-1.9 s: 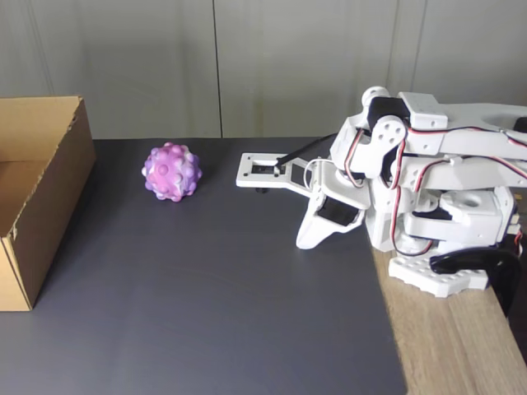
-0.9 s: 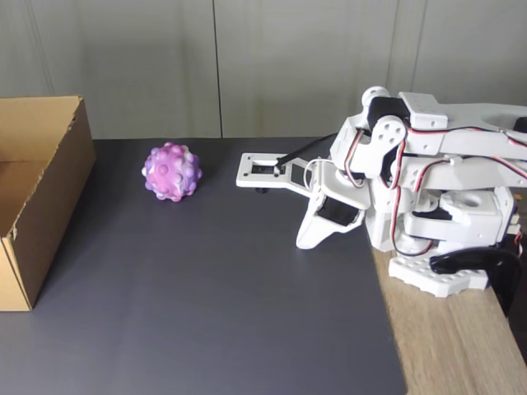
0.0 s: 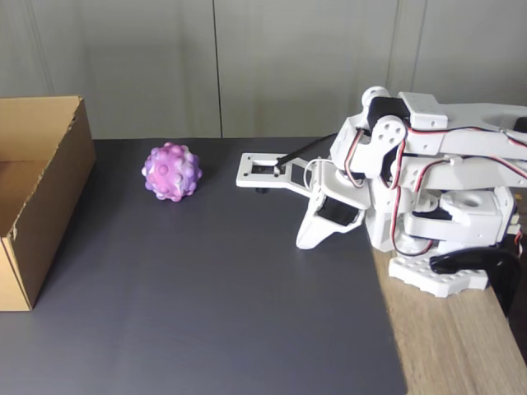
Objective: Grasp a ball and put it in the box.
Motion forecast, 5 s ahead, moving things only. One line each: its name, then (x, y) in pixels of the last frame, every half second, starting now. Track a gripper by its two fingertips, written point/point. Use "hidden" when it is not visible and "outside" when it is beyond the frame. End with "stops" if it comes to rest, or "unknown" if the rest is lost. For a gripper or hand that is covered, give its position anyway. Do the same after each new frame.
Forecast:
gripper: (185, 152)/(185, 152) (185, 152)/(185, 152) (185, 152)/(185, 152) (185, 152)/(185, 152) (190, 133)/(190, 133) (188, 86)/(188, 86) (132, 3)/(132, 4) outside outside/(111, 25) (99, 3)/(112, 61) (95, 26)/(109, 79)

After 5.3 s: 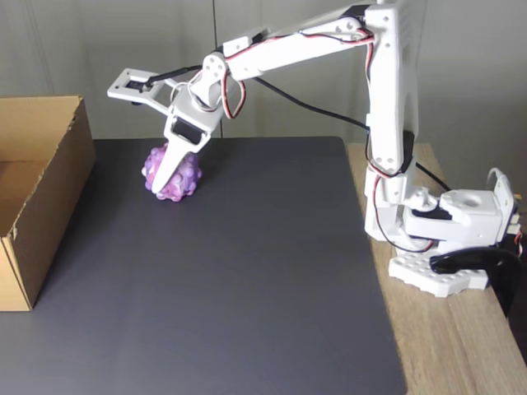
pink and purple bumpy ball: (171, 172) (172, 169) (173, 167) (162, 141) (112, 77) (41, 41) (4, 51) hidden hidden hidden hidden
gripper: (96, 39)/(111, 91) (94, 52)/(108, 99) (84, 59)/(90, 80) (76, 29)/(83, 51) outside outside outside outside outside outside outside

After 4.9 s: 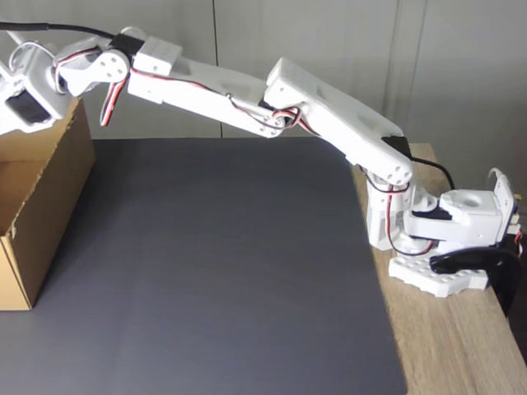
gripper: outside outside outside outside outside outside outside outside (140, 28)/(141, 28) (181, 43)/(181, 43) (179, 92)/(179, 92)

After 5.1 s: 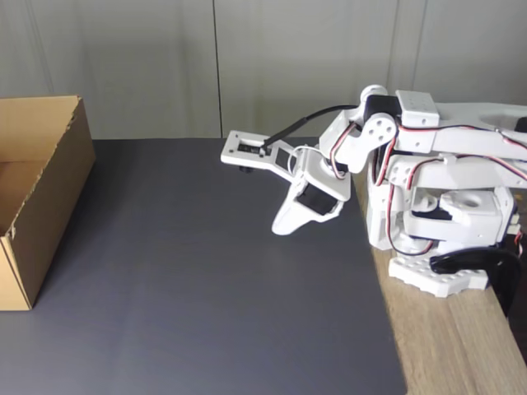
gripper: (179, 96)/(179, 97) (183, 139)/(183, 139) (185, 148)/(185, 148) stops

